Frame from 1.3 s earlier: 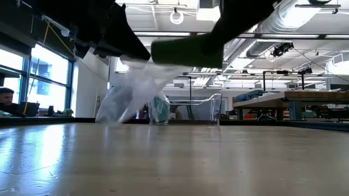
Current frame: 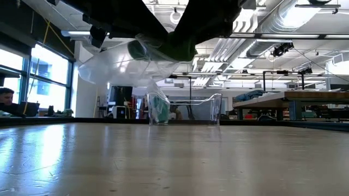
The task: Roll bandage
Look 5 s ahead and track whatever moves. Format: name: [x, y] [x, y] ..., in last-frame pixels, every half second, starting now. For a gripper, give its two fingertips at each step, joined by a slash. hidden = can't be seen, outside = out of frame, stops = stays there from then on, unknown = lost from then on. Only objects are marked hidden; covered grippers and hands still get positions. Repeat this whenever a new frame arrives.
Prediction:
green bandage roll: [162, 48] [180, 57] [198, 66] [216, 75] [202, 92] [207, 95] [211, 98] [214, 100] [211, 101] [209, 101] [206, 101]
clear zip bag: [129, 62] [157, 60] [185, 57] [213, 54] [200, 62] [203, 67] [206, 71] [207, 75] [203, 74] [200, 74] [197, 74]
robot's left gripper: [167, 36]/[167, 36] [167, 37]/[167, 37] [168, 33]/[168, 33] [175, 15]/[175, 15] [170, 21]/[170, 21] [169, 20]/[169, 20] [167, 23]/[169, 20] outside [216, 15]/[226, 7] [217, 8]/[217, 8] [217, 9]/[217, 8]
robot's right gripper: [173, 52]/[177, 56] [184, 21]/[187, 30] [188, 17]/[189, 18] outside [303, 53]/[290, 51] [244, 18]/[236, 26] outside [232, 9]/[232, 9] [233, 8]/[233, 8] outside [236, 10]/[234, 12]

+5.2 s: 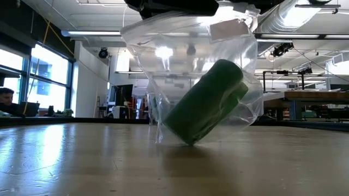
green bandage roll: [206, 101] [204, 102] [203, 102] [202, 102] [204, 102] [206, 102] [204, 102] [203, 101] [202, 102] [203, 102] [220, 93]
clear zip bag: [196, 74] [195, 74] [194, 73] [193, 73] [194, 73] [196, 72] [195, 71] [194, 70] [194, 69] [197, 72] [211, 66]
robot's left gripper: [217, 8]/[217, 8] [217, 7]/[218, 7] [217, 8]/[217, 7] [217, 8]/[217, 8] [217, 8]/[218, 8] [218, 7]/[218, 7] [217, 8]/[217, 8] [217, 8]/[218, 7] [221, 6]/outside outside outside
robot's right gripper: [230, 14]/[229, 15] [220, 2]/[219, 3] [247, 1]/[237, 14] [235, 10]/[233, 12] [220, 10]/[218, 13] outside/[206, 2] [246, 7]/[236, 17] [234, 17]/[234, 17] [234, 17]/[234, 17] [234, 17]/[234, 17] [249, 5]/[249, 5]

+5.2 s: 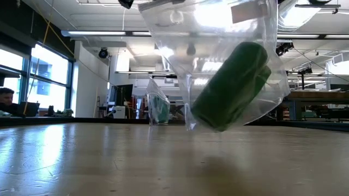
green bandage roll: [231, 86] [230, 85] [230, 84] [229, 84] [223, 85] [196, 84] [194, 107] [185, 109] [176, 112] stops
clear zip bag: [219, 60] [219, 59] [218, 58] [219, 58] [216, 64] [193, 72] [189, 97] [182, 99] [176, 101] stops
robot's left gripper: outside outside outside [208, 1]/outside [209, 26]/[209, 26] [189, 52]/[189, 52] [180, 79]/[180, 79] [158, 67]/[163, 66] [119, 39]/[121, 38] [98, 37]/[98, 37] [92, 35]/[92, 35]
robot's right gripper: outside outside outside outside outside outside outside/[294, 1] outside [322, 45]/[312, 50] [283, 23]/[279, 27] [293, 10]/[290, 13]

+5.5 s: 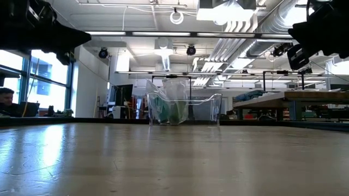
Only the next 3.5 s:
robot's right gripper: [292, 36]/[288, 39] [274, 59]/[272, 61] stops

